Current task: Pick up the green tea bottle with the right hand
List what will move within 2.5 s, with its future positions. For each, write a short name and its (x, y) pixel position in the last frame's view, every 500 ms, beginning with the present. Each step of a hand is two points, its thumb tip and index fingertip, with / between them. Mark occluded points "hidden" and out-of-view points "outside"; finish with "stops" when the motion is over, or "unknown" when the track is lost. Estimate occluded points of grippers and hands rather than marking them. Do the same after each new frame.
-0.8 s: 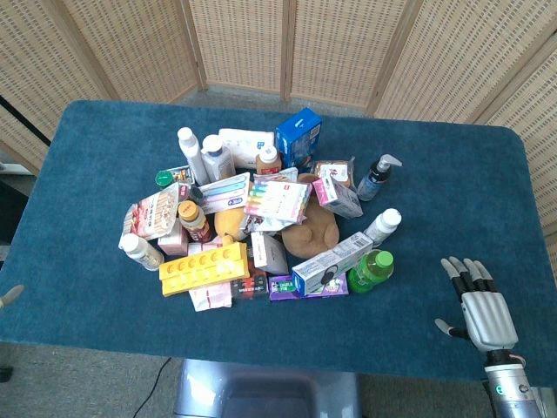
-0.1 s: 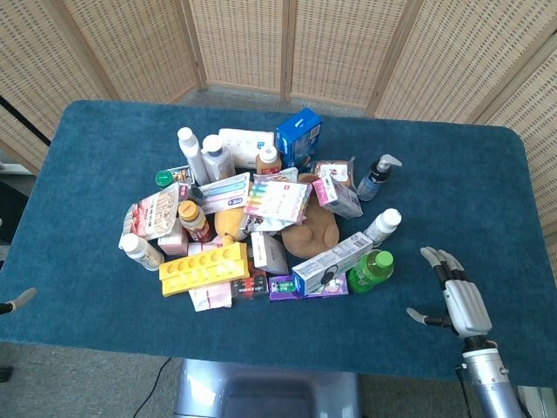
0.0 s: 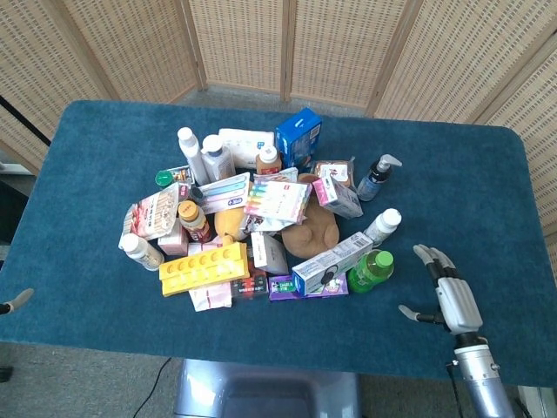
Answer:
right robot hand: (400, 307)/(415, 247) (369, 300)/(385, 240) (361, 290)/(384, 233) (359, 288)/(369, 256) (364, 282)/(376, 255) (359, 277)/(374, 246)

